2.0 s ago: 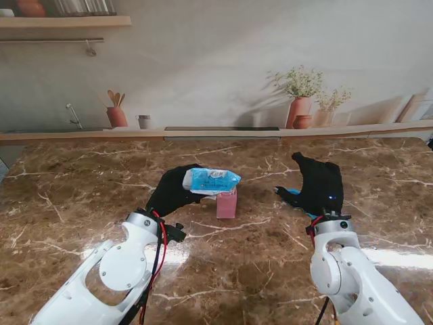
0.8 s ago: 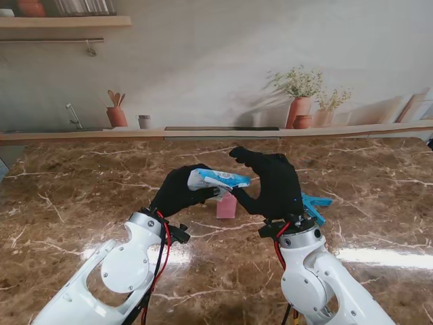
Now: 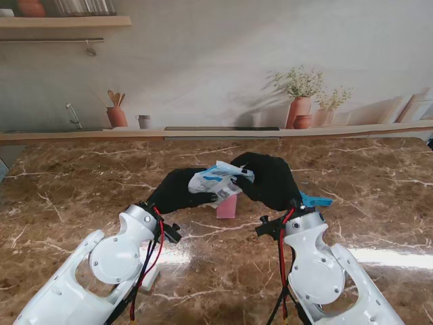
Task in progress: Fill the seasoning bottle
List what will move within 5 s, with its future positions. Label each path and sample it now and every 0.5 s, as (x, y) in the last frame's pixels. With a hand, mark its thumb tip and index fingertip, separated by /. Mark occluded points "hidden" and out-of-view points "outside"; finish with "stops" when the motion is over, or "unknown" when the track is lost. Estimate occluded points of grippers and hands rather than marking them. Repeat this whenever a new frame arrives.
blue and white salt bag: (219, 183) (212, 173) (207, 167) (202, 169) (204, 171) (206, 171) (209, 170) (212, 169) (215, 169) stops
left robot hand: (217, 197)/(212, 171) (205, 187)/(200, 162) (197, 181)/(193, 157) (191, 180)/(191, 157) (191, 178)/(194, 158) (191, 175)/(198, 157) (192, 170)/(203, 153) (194, 167)/(207, 151) (196, 165)/(210, 151) stops
right robot hand: (233, 179)/(231, 164) (256, 165)/(253, 157) (268, 168)/(267, 158) (270, 186)/(273, 169) (273, 192)/(276, 176) (273, 194)/(278, 180) (274, 195)/(278, 180) stops

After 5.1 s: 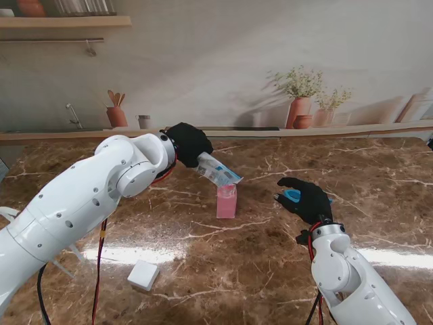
blue and white salt bag: (216, 169) (216, 167) (211, 167) (207, 163) (211, 159) (219, 170) (226, 181) (228, 194) (225, 213) (217, 238) (216, 254)
left robot hand: (197, 165)/(212, 150) (198, 163)/(212, 148) (194, 169)/(204, 151) (199, 172)/(199, 152) (214, 174)/(202, 160) (227, 185)/(213, 171) (235, 195)/(220, 179) (231, 204)/(221, 184) (215, 214)/(212, 192) (211, 237)/(204, 213) (210, 246)/(207, 223)
right robot hand: (274, 196)/(277, 183) (274, 197)/(277, 184) (272, 198)/(275, 184) (264, 193)/(268, 177) (250, 180)/(257, 159) (236, 176)/(244, 152) (233, 176)/(239, 158) (232, 185)/(233, 169) (228, 203)/(227, 187) (218, 227)/(220, 208) (223, 241)/(224, 222)

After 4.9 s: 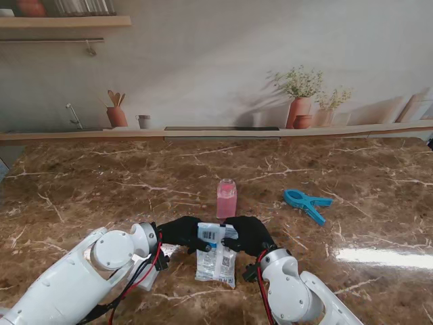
blue and white salt bag: (217, 255) (214, 253) (213, 257) (211, 259) (208, 261) (206, 262) stops
left robot hand: (210, 248)/(206, 224) (210, 241)/(210, 221) (212, 239)/(217, 223) (212, 238)/(215, 228) (207, 239)/(213, 236) (205, 240)/(212, 238) (206, 243)/(214, 239) (205, 246)/(211, 240) (203, 250)/(206, 240) stops
right robot hand: (223, 241)/(224, 222) (225, 240)/(225, 221) (224, 243)/(221, 224) (219, 232)/(222, 222) (222, 233)/(225, 226) (215, 251)/(221, 241) (218, 256)/(220, 242) (218, 255)/(218, 241) (216, 252)/(215, 240) (217, 251)/(218, 240) (217, 251)/(219, 241)

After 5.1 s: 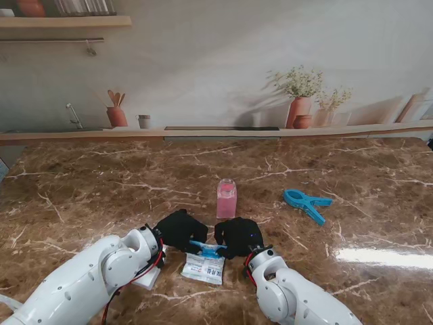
blue and white salt bag: (204, 263) (205, 261) (206, 258) (207, 256) (207, 254) stops
blue plastic clip: (306, 204) (306, 204) (306, 204) (306, 204) (306, 204) (305, 203) (303, 201) (295, 165) (250, 167) (243, 169) (238, 167)
left robot hand: (201, 251)/(205, 240) (201, 247)/(206, 235) (202, 240)/(206, 228) (202, 231)/(204, 217) (203, 224)/(204, 209) (202, 219)/(204, 204) (200, 215)/(202, 200) (207, 196)/(207, 175) (223, 188)/(224, 162) (225, 182)/(222, 167) (224, 177)/(225, 165)
right robot hand: (217, 251)/(219, 241) (218, 249)/(219, 239) (229, 242)/(230, 231) (256, 227)/(259, 211) (291, 219)/(297, 200) (308, 217)/(314, 200) (310, 216)/(313, 202) (307, 181)/(309, 167) (268, 182)/(267, 169) (260, 184)/(259, 169) (254, 183)/(253, 169)

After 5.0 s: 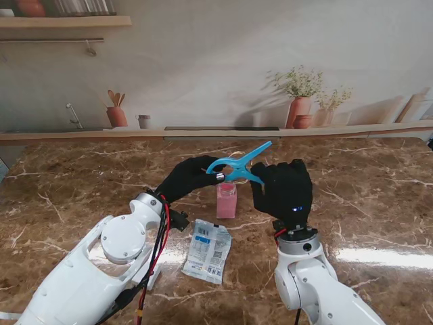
blue plastic clip: (238, 167) (231, 169) (227, 174) (227, 175) (228, 178) (229, 180) stops
right robot hand: (254, 183)/(253, 169) (245, 187)/(243, 171) (241, 194)/(248, 155) (232, 200)/(245, 143) (238, 194)/(241, 145) (247, 190)/(244, 150) (246, 186)/(244, 148) (245, 184)/(241, 150) (244, 183)/(237, 152) (244, 183)/(239, 156) (245, 183)/(242, 160)

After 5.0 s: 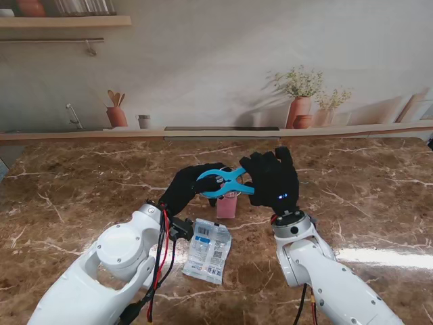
blue and white salt bag: (207, 252) (207, 252) (207, 252) (207, 252) (207, 252) (207, 252) (208, 255) (207, 260) (207, 262) (205, 264) (205, 265)
blue plastic clip: (227, 181) (236, 180) (238, 182) (238, 185) stops
left robot hand: (223, 181)/(231, 169) (209, 169)/(217, 159) (204, 179)/(211, 170) (200, 195)/(207, 187) (200, 207)/(205, 199) (204, 214)/(207, 204) (209, 224)/(210, 215) (208, 240)/(210, 226) (205, 249)/(212, 235) (199, 254)/(212, 242) (200, 255)/(211, 242)
right robot hand: (245, 183)/(242, 160) (254, 183)/(253, 160) (256, 185)/(255, 163) (256, 187)/(255, 165) stops

